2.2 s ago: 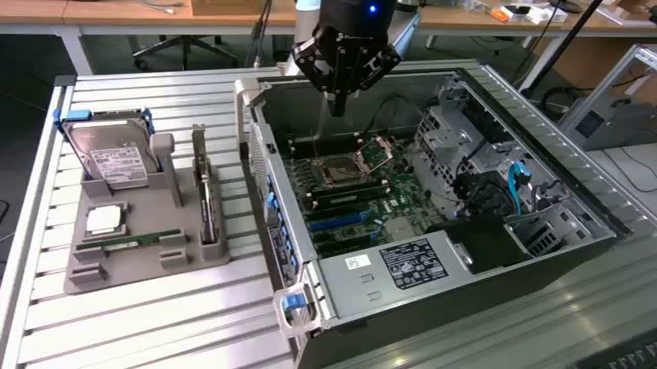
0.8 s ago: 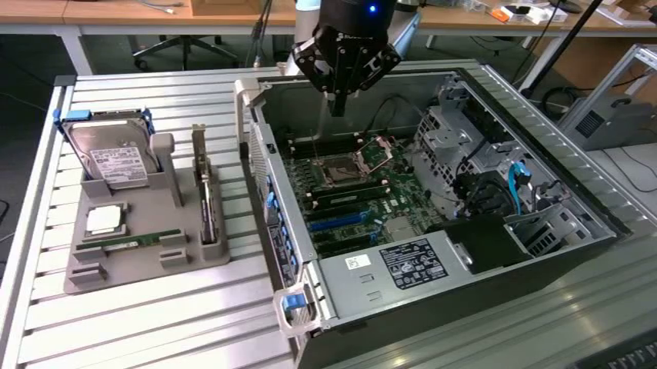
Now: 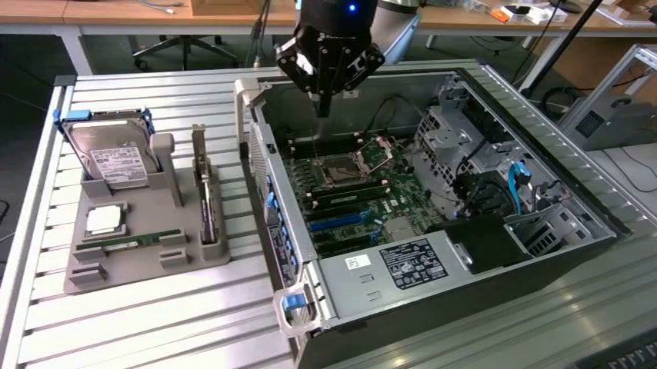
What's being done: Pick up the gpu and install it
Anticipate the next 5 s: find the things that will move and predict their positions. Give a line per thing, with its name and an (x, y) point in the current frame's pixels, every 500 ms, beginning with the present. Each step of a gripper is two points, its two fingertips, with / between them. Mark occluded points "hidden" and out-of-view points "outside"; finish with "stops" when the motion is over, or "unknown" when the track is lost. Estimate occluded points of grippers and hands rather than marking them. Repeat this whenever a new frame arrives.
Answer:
gripper: (321, 110)/(320, 110) (305, 111)/(305, 111) (292, 111)/(292, 111) (272, 113)/(272, 113) (251, 114)/(250, 114) (229, 115)/(229, 115) (212, 116)/(211, 116) (202, 117)/(201, 117) (201, 117)/(201, 117) (199, 119)/(199, 119) (198, 125)/(197, 125)

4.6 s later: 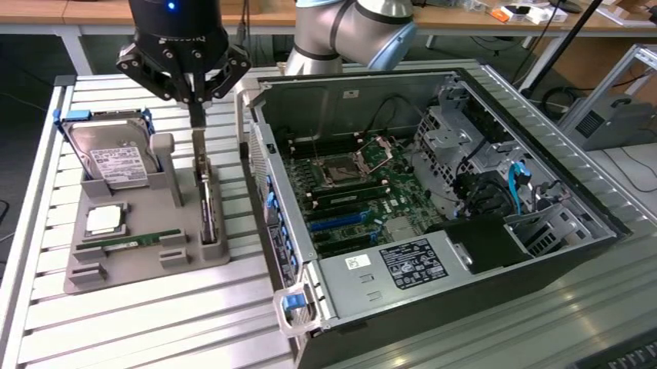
gripper: (199, 120)/(199, 120) (198, 126)/(197, 126) (198, 128)/(197, 128) (198, 128)/(197, 128) (198, 128)/(197, 128) (198, 128)/(197, 128) (210, 127)/(184, 128) (212, 127)/(183, 129) (213, 133)/(184, 135) (213, 138)/(185, 140) (214, 142)/(186, 144)

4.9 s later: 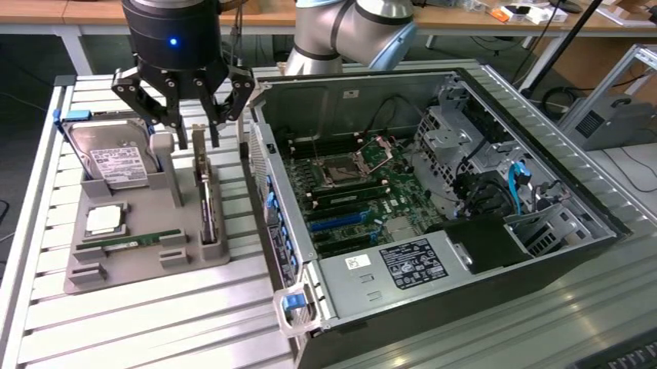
gripper: (214, 141)/(186, 143) (214, 143)/(186, 146) (214, 144)/(186, 146) (214, 144)/(186, 146) (214, 144)/(186, 146) (215, 149)/(188, 151) (216, 154)/(189, 156) (216, 159)/(190, 162) stops

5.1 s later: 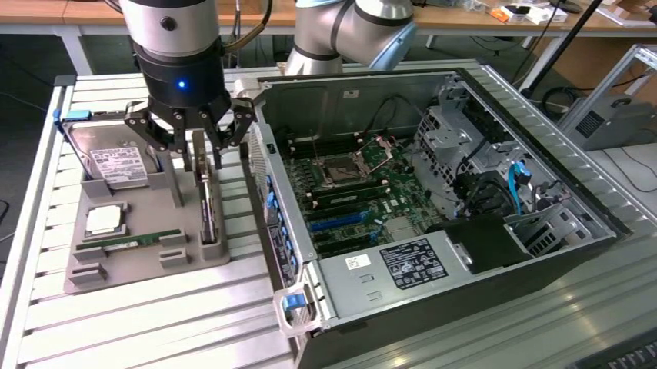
gripper: (217, 162)/(191, 165) (217, 164)/(191, 166) (217, 167)/(192, 170) (218, 168)/(192, 171) (218, 173)/(193, 176) (219, 179)/(194, 181) (219, 182)/(195, 184) (219, 182)/(195, 184) (218, 183)/(193, 185) (218, 186)/(194, 188) (219, 189)/(195, 191)

